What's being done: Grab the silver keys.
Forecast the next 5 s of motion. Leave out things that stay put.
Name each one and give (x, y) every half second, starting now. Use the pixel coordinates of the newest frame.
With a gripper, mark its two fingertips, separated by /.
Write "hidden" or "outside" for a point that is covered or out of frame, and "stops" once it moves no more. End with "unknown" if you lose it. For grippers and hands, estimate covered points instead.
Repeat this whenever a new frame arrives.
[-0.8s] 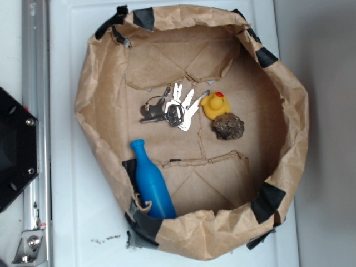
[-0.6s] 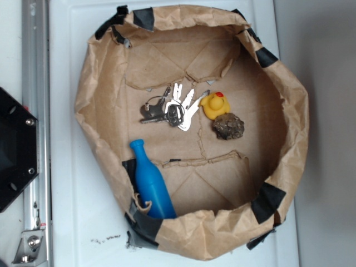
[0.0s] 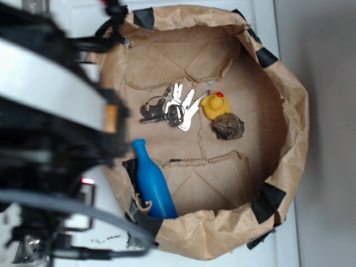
robot's right gripper: (89, 117)/(83, 199) (165, 94)/(159, 161) (170, 87)/(166, 149) (192, 78)/(196, 132) (191, 71)/(192, 122) (175, 51)/(175, 101) (167, 58)/(163, 107) (147, 72)/(138, 120) (151, 72)/(145, 120) (157, 78)/(152, 126) (159, 79)/(155, 126)

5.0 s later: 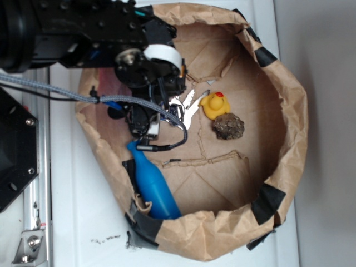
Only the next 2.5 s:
robot's right gripper: (159, 79)/(155, 126) (169, 79)/(169, 125) (175, 93)/(175, 116) (173, 98)/(172, 111) (170, 103)/(172, 116) (188, 116)/(191, 131)

